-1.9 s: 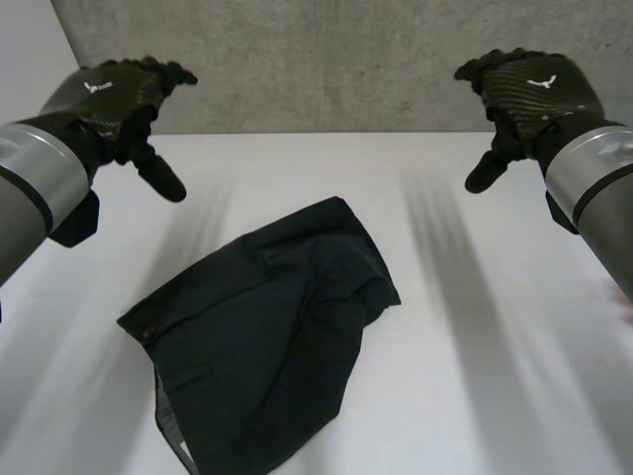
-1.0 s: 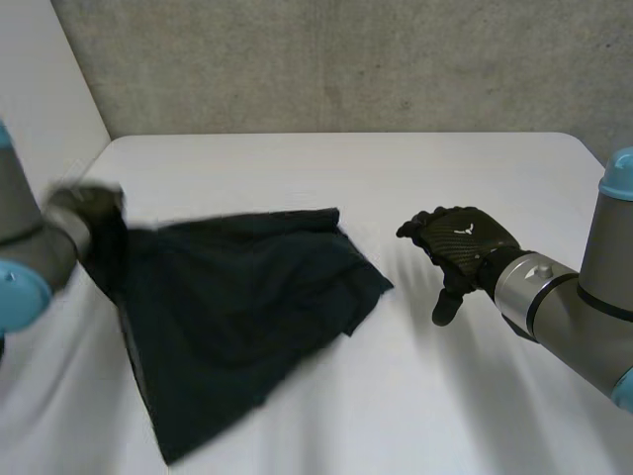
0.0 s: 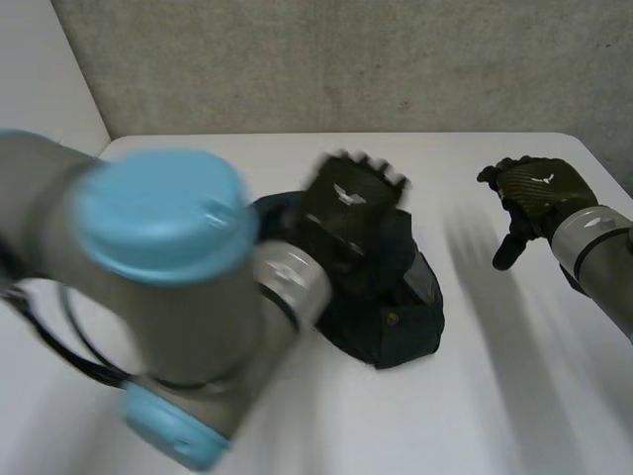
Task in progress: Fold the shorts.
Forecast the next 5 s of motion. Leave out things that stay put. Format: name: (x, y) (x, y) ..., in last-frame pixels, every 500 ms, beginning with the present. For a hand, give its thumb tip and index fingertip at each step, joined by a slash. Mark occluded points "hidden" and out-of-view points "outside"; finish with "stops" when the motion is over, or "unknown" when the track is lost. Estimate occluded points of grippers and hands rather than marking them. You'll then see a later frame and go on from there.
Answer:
dark shorts: (329, 269) (330, 269) (329, 269) (323, 280) (318, 279) (313, 243) (294, 132) (299, 237) (307, 271) (307, 271) (305, 276)
left robot hand: (367, 278)/(405, 184) (205, 270)/(229, 201) (216, 246)/(227, 226) (212, 169)/(226, 138) (206, 165)/(224, 124) (205, 171)/(225, 129) outside (186, 265)/(198, 231) (186, 343)/(202, 284) (171, 398)/(193, 324) (173, 398)/(193, 354)
right robot hand: (500, 264)/(480, 178) (434, 352)/(393, 283) (438, 323)/(419, 291) (484, 295)/(463, 258) (413, 265)/(382, 202) (379, 248)/(359, 224) outside (430, 243)/(412, 206) (460, 323)/(422, 244) (422, 362)/(387, 306) (420, 326)/(404, 294)

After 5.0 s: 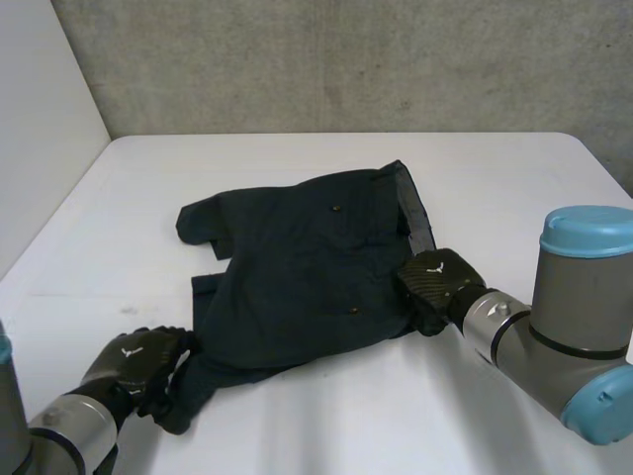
dark shorts: (305, 276) (313, 292) (322, 307) (327, 317) (315, 302) (305, 291) (305, 291) (309, 288) (319, 282) (329, 276) (333, 271)
left robot hand: (173, 398)/(193, 354) (183, 315)/(199, 277) (192, 232)/(205, 200) (198, 173)/(208, 140) (191, 210)/(203, 147) (188, 260)/(200, 178) (196, 360)/(210, 300) (206, 392)/(220, 350) (219, 322)/(231, 290) (231, 252)/(243, 230) (230, 242)/(246, 201)
right robot hand: (420, 326)/(404, 294) (428, 268)/(413, 238) (437, 210)/(422, 183) (443, 178)/(427, 147) (442, 246)/(414, 190) (442, 304)/(406, 233) (444, 322)/(419, 279) (447, 318)/(428, 292) (450, 279)/(433, 256) (453, 239)/(437, 220) (454, 254)/(439, 225)

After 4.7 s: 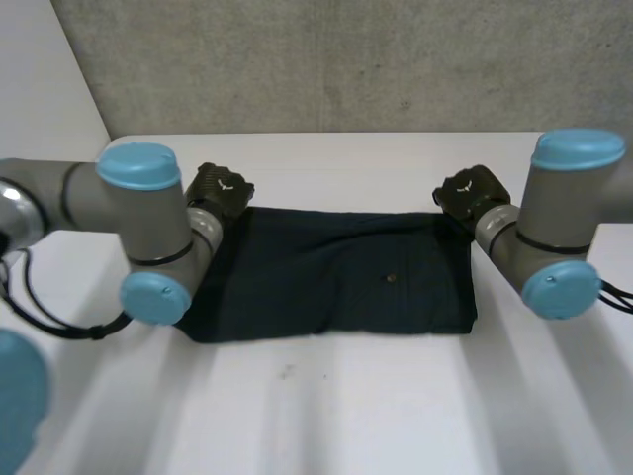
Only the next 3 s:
dark shorts: (333, 273) (332, 270) (346, 270) (417, 286) (334, 293) (342, 302) (348, 310)
left robot hand: (236, 224)/(247, 206) (226, 254)/(246, 197) (216, 280)/(241, 190) (211, 286)/(226, 189) (206, 261)/(220, 160) (261, 304)/(272, 215) (306, 337)/(315, 259)
right robot hand: (454, 224)/(439, 206) (455, 274)/(439, 238) (471, 306)/(454, 260) (550, 265)/(534, 241) (275, 342)/(259, 323) (341, 324)/(319, 279) (394, 309)/(367, 244)

